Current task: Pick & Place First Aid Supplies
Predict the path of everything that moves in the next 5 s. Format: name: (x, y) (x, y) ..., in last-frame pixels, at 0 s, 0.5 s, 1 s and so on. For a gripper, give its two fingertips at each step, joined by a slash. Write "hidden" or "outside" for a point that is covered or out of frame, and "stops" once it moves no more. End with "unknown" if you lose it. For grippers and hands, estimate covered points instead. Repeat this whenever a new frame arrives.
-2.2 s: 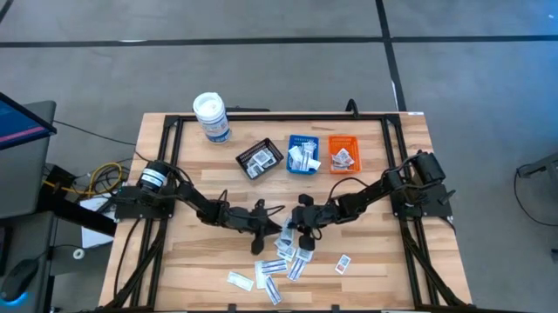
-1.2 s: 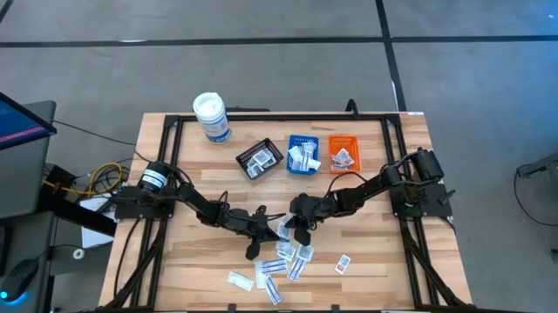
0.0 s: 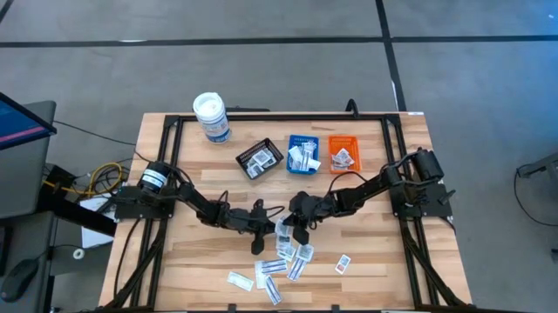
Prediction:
white square wipe packet: (282, 228) (282, 226) (283, 222) (286, 221) (287, 221) (287, 220) (287, 219) (287, 218) (287, 214) (290, 206) (292, 201)
blue-striped bandage packet: (287, 224) (287, 223) (289, 219) (290, 216) (290, 215) (290, 213) (290, 212) (290, 210) stops
left gripper: (278, 230)/(277, 226) (278, 222)/(277, 219) stops
right gripper: (282, 222)/(283, 224) (282, 221)/(283, 224) (284, 217)/(285, 220) (287, 217)/(288, 219) (289, 216)/(289, 219) (289, 215)/(289, 218) (288, 214)/(289, 216) (288, 212)/(289, 215) (289, 208)/(290, 211) (293, 199)/(293, 202) (296, 195)/(296, 198)

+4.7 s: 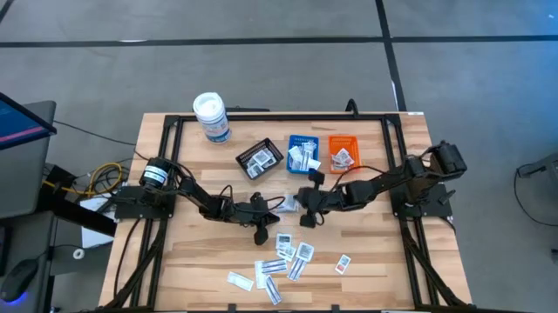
white square wipe packet: (290, 203) (292, 203) (294, 205) (294, 206) (291, 208) (292, 207) (291, 208) (289, 207) (289, 207) (288, 206) (277, 185)
left gripper: (280, 220)/(279, 217) (283, 215)/(282, 210) (289, 210)/(288, 202) (291, 212)/(289, 205) (291, 210)/(289, 204) (291, 210)/(289, 205) (291, 211)/(289, 208) (290, 210)/(289, 208) (290, 210)/(289, 208) (289, 207)/(288, 205) (277, 185)/(276, 182)
right gripper: (294, 197)/(295, 199) (295, 196)/(296, 199) (297, 199)/(298, 202) (298, 200)/(299, 203) (292, 203)/(293, 206) (293, 200)/(293, 209) (291, 204)/(291, 215) (289, 203)/(289, 211) stops

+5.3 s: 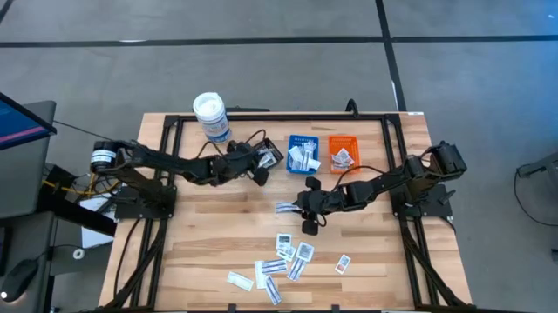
blue-striped bandage packet: (288, 208) (288, 208) (288, 208) (287, 208) (286, 207) (284, 208) (297, 204) (306, 183) (306, 165) (304, 161) (304, 160)
left gripper: (263, 157)/(262, 155) (268, 168)/(264, 162) (277, 193)/(273, 186) (279, 207)/(275, 200) stops
right gripper: (292, 203)/(292, 211) (292, 203)/(292, 211) (292, 203)/(292, 211) (293, 202)/(293, 210) (292, 204)/(293, 210) (290, 205)/(291, 208) (299, 201)/(300, 204) (308, 184)/(309, 186) (307, 166)/(307, 170) (303, 175)/(303, 181) (303, 197)/(303, 206)

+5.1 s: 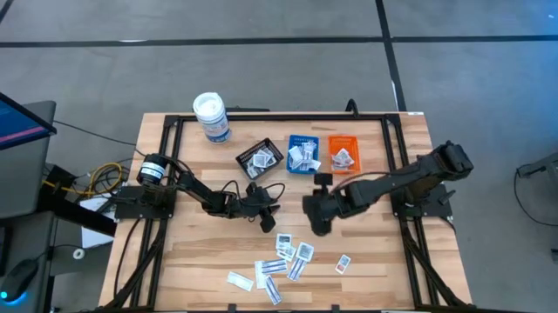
white packet with dark print: (283, 242) (283, 242) (283, 242) (283, 242) (283, 242) (283, 242) (283, 242) (285, 240) (290, 236) (294, 228) (294, 222)
left gripper: (281, 206)/(277, 200) (282, 208)/(279, 201) (282, 208)/(279, 202) (282, 208)/(279, 202) (282, 208)/(279, 202) (282, 208)/(279, 202) (282, 208)/(279, 202) (282, 208)/(279, 202) (282, 209)/(280, 203) (285, 213)/(282, 207) (286, 219)/(285, 213)
right gripper: (303, 201)/(303, 210) (311, 231)/(312, 238) (305, 245)/(305, 252) (306, 243)/(307, 246) (309, 238)/(310, 241) (291, 236)/(293, 248) (279, 236)/(282, 249) (281, 236)/(283, 245) (287, 234)/(289, 239) (292, 227)/(294, 231) (293, 222)/(294, 225)

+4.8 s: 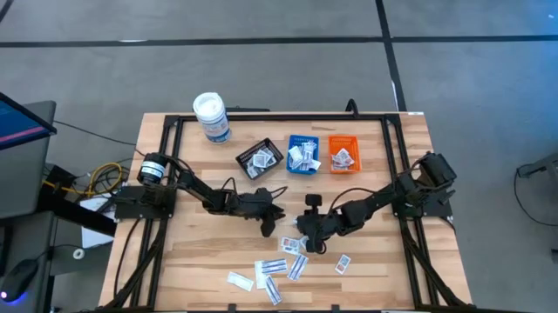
left gripper: (286, 216)/(284, 210) (287, 220)/(286, 214) (288, 224)/(287, 218) (288, 224)/(287, 219) (288, 224)/(287, 220) (288, 227)/(287, 224) stops
right gripper: (296, 223)/(296, 226) (291, 218)/(292, 223) (292, 217)/(293, 223) (291, 217)/(292, 223) (290, 217)/(291, 224) (292, 215)/(292, 229) (292, 220)/(292, 234) (290, 224)/(291, 238) (283, 226)/(287, 236) stops

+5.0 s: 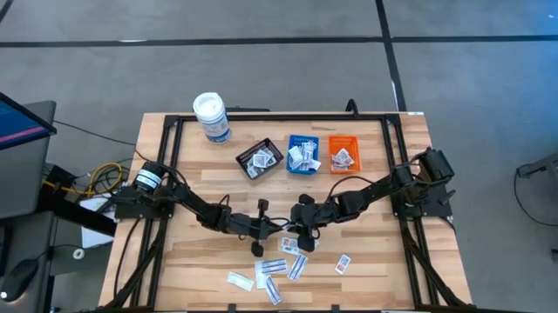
white packet with dark print: (289, 227) (288, 224) (288, 221) (284, 208) (264, 161) (261, 162) stops
left gripper: (284, 230)/(284, 227) (285, 225)/(285, 223) (285, 222)/(285, 219) (282, 208)/(282, 205) (264, 161)/(262, 158) (261, 165)/(257, 160) (261, 182)/(257, 175) (264, 210)/(263, 204) stops
right gripper: (283, 225)/(287, 231) (286, 222)/(287, 227) (287, 220)/(288, 224) (291, 215)/(289, 224) (293, 215)/(290, 225) (293, 215)/(291, 226) (293, 219)/(291, 230) (292, 228)/(290, 238) (291, 231)/(291, 239) stops

